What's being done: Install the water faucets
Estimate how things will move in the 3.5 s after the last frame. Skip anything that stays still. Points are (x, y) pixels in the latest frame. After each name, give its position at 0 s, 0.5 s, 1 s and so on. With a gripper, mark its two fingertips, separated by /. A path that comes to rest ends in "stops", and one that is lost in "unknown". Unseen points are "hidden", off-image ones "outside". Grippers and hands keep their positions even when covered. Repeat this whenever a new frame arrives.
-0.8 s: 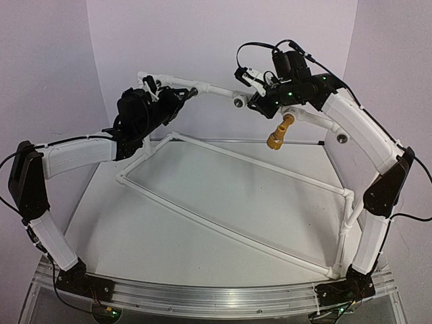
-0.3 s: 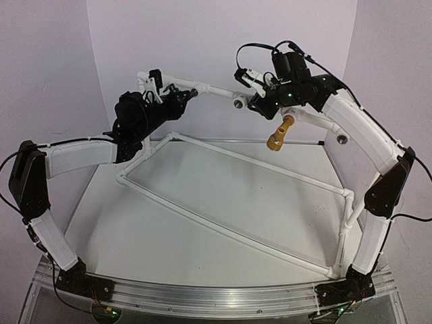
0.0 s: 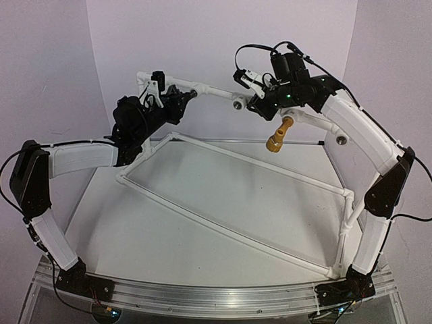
left gripper: (188, 93)/(191, 97) (186, 94)/(191, 97) (176, 91)/(189, 107) (162, 103)/(177, 129) (138, 113)/(151, 133) (115, 111)/(110, 128) (103, 115)/(87, 130) (103, 138)/(86, 152)
right gripper: (246, 107)/(253, 101) (244, 108)/(251, 101) (244, 108)/(250, 101) (243, 108)/(250, 101) (243, 106)/(250, 100) (248, 97)/(252, 93) (281, 77)/(282, 75) (302, 83)/(302, 80)

